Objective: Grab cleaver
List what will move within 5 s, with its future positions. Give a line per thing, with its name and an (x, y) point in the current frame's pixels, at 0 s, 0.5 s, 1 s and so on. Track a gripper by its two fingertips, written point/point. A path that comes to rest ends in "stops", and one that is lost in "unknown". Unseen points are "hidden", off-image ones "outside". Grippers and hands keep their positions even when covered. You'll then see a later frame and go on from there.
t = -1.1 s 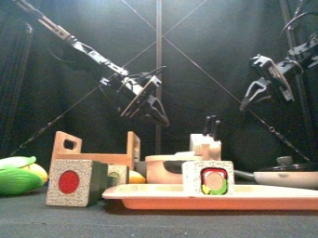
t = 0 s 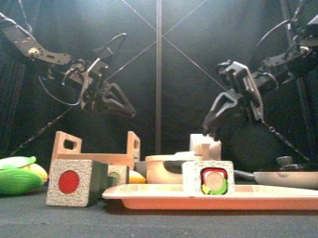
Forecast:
left gripper: (134, 114)/(132, 117) (131, 117)/(127, 122) (128, 119)/(124, 125) (123, 115)/(119, 122) (115, 111)/(112, 117) (109, 108)/(106, 115) (103, 106)/(100, 113) (99, 106)/(96, 113) stops
right gripper: (204, 129)/(206, 132) (191, 144)/(196, 149) (181, 143)/(188, 149) (172, 134)/(181, 144) (170, 131)/(180, 142) (169, 131)/(180, 141) (169, 132)/(181, 141) (172, 140)/(185, 146) (178, 153)/(193, 156) (177, 157)/(195, 160) (177, 160)/(199, 164)

